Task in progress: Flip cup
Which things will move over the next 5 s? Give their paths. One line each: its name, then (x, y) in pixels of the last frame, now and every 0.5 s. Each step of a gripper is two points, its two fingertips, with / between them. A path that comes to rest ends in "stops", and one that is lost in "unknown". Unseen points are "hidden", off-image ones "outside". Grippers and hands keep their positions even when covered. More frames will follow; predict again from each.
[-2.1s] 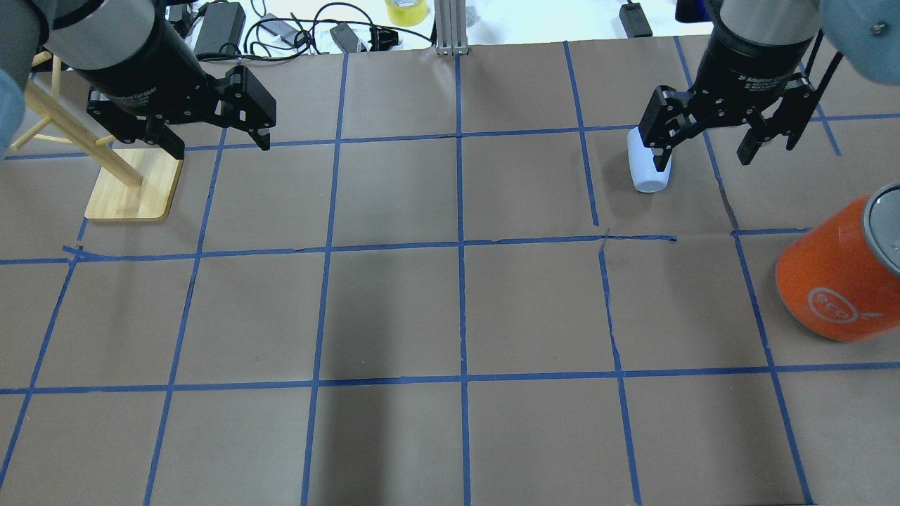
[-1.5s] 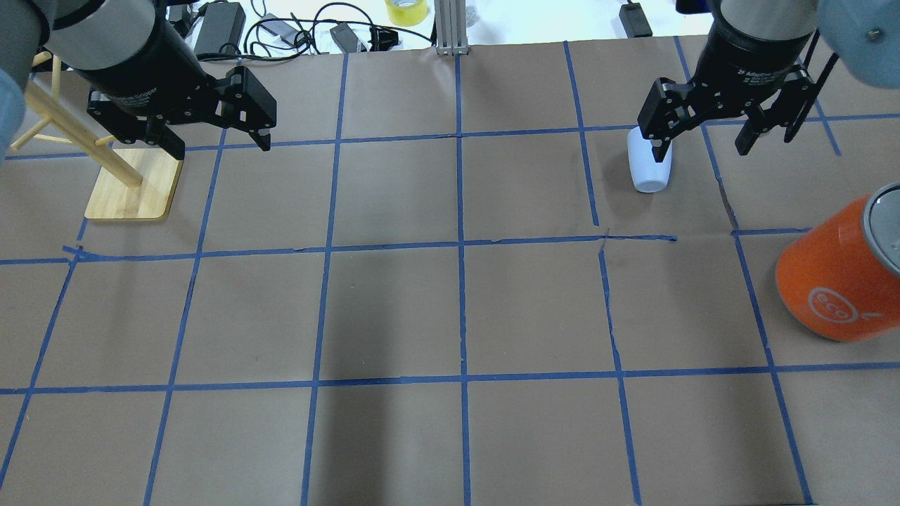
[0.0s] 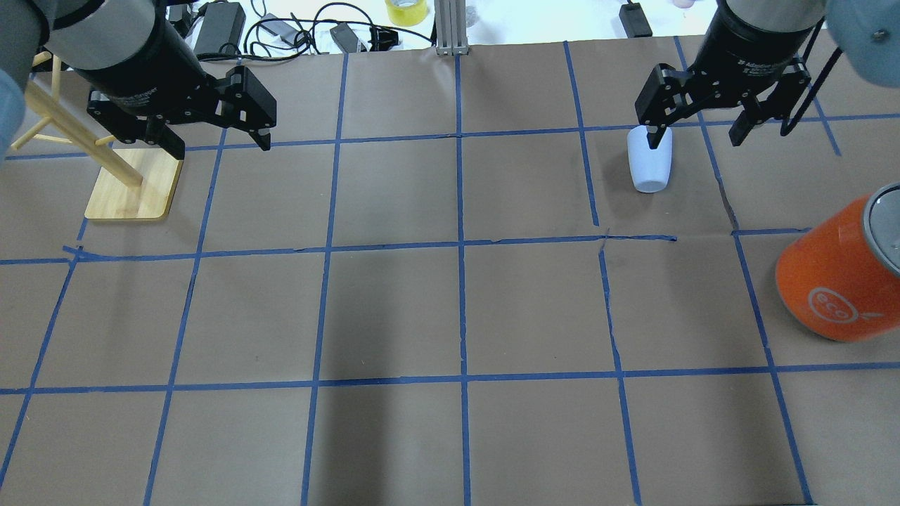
pale blue cup: (650, 159) (650, 159) (650, 159) (650, 159) (650, 159) (650, 159) (642, 157) (593, 147) (544, 137) (494, 149) (432, 182)
robot's right gripper: (651, 143)/(727, 140) (668, 142)/(745, 139) (660, 136)/(731, 133) (651, 128)/(709, 129) (636, 139)/(687, 140) (628, 149)/(675, 150) (629, 153)/(671, 153) (624, 138)/(665, 133) (536, 128)/(568, 103) (461, 174)/(467, 138) (419, 204)/(417, 167)

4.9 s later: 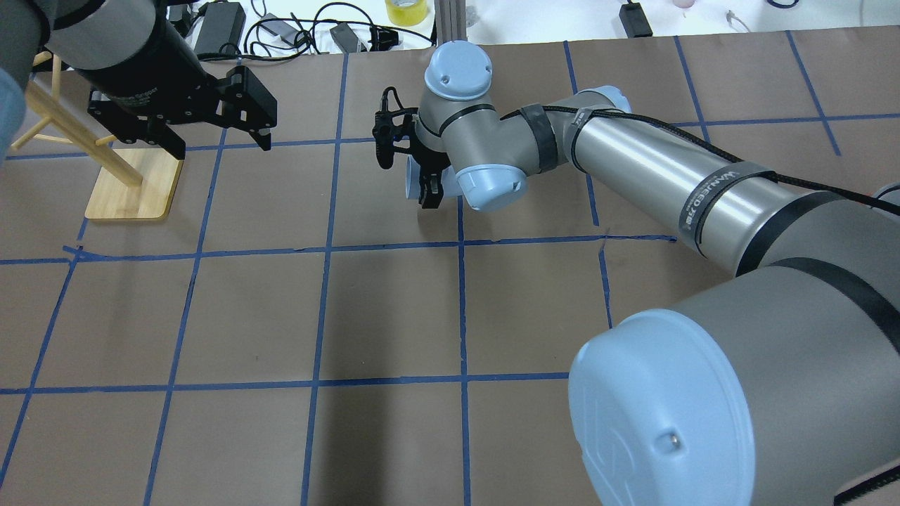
pale blue cup: (436, 179) (420, 191) (412, 200) (406, 204) (400, 209) stops
robot's left gripper: (188, 153)/(265, 144) (188, 153)/(265, 144) (188, 153)/(265, 144) (187, 153)/(265, 144) (184, 154)/(262, 145) (182, 159)/(259, 150) (205, 178)/(275, 171) (281, 204)/(332, 193) (338, 211)/(377, 194) (362, 212)/(395, 194) (379, 209)/(408, 189)
robot's right gripper: (427, 199)/(425, 162) (408, 213)/(405, 176) (402, 221)/(399, 184) (400, 220)/(397, 176) (410, 189)/(423, 142) (502, 164)/(547, 130) (595, 146)/(659, 124) (653, 144)/(731, 126) (667, 150)/(745, 137) stops

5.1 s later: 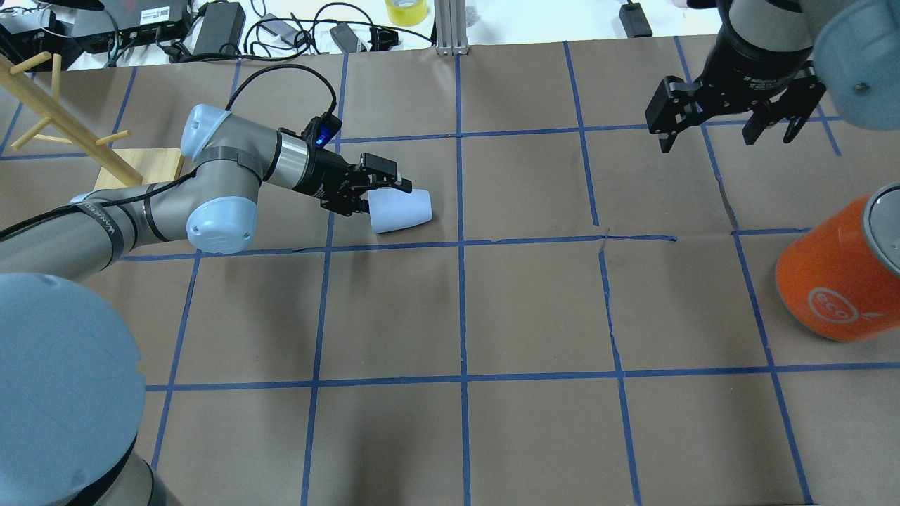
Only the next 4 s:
pale blue cup: (399, 209) (406, 207) (387, 191) (365, 174) (319, 165) (275, 168) (264, 169) stops
robot's left gripper: (383, 208)/(411, 186) (399, 203)/(413, 189) (410, 181)/(411, 180) (381, 152)/(383, 150) (309, 159)/(311, 158) (270, 161)/(273, 161) (272, 167)/(276, 167) (251, 158)/(282, 162) (234, 136)/(279, 140)
robot's right gripper: (667, 146)/(744, 139) (667, 146)/(744, 140) (656, 147)/(732, 143) (651, 151)/(727, 148) stops

